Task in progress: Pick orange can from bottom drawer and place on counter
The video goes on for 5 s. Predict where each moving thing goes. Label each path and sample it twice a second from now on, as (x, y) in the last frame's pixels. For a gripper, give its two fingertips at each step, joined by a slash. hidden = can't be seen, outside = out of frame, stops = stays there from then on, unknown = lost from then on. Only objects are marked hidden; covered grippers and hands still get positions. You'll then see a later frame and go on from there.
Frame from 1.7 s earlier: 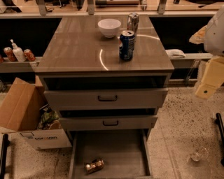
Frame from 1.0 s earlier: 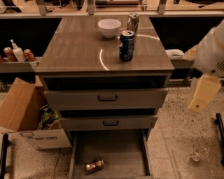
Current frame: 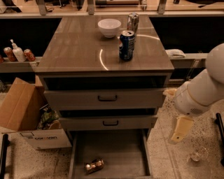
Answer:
robot gripper: (163, 93)/(173, 142) (147, 107)/(161, 151) (142, 115)/(158, 156) (143, 120)/(157, 160) (141, 129)/(154, 166) (138, 134)/(149, 170) (131, 135)/(143, 168) (123, 136)/(135, 166) (115, 138)/(126, 167) (112, 138)/(122, 167) (109, 137)/(118, 167)

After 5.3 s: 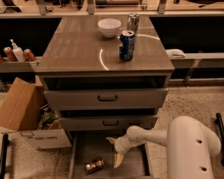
orange can: (95, 166) (95, 166) (95, 166) (95, 166) (95, 166) (95, 166) (95, 166) (94, 165) (93, 163) (95, 162) (104, 160)
robot gripper: (106, 138)/(115, 168) (102, 141)/(111, 170) (98, 141)/(107, 170) (96, 142)/(105, 170) (95, 144)/(104, 171) (93, 145)/(103, 172) (92, 146)/(102, 173) (92, 150)/(100, 170) (92, 153)/(98, 168) (95, 154)/(99, 166) (103, 152)/(108, 165)

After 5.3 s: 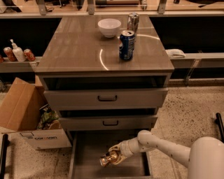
orange can: (109, 158) (111, 156) (112, 154) (114, 150) (114, 148) (120, 143) (125, 133) (129, 124) (128, 121) (136, 107) (139, 96)
robot gripper: (109, 150)/(114, 164) (110, 148)/(115, 162) (111, 146)/(117, 161) (113, 141)/(118, 157) (114, 139)/(119, 155) (120, 134)/(124, 150) (125, 124)/(129, 141) (129, 115)/(133, 133) (129, 112)/(133, 129) (136, 97)/(140, 116) (139, 86)/(143, 106)

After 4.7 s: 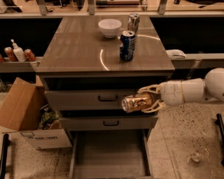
orange can: (138, 102) (140, 93) (146, 81) (152, 65) (150, 55) (146, 51) (141, 49) (137, 49) (134, 49) (133, 50) (132, 51)
blue Pepsi can: (127, 45) (127, 45) (127, 45) (127, 45) (127, 45) (127, 45) (125, 44) (123, 43) stops
robot gripper: (138, 92)/(142, 111) (140, 82)/(144, 103) (147, 69)/(150, 91) (152, 53)/(155, 74) (151, 44)/(153, 64) (147, 41)/(149, 59) (143, 39)/(145, 57) (138, 39)/(141, 57) (136, 40)/(139, 57) (135, 41)/(138, 58) (134, 41)/(137, 58)

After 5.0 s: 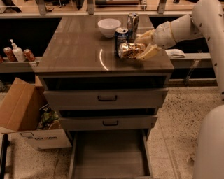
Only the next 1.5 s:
robot gripper: (134, 41)/(137, 58) (136, 38)/(138, 60) (138, 34)/(140, 63) (139, 31)/(141, 64)

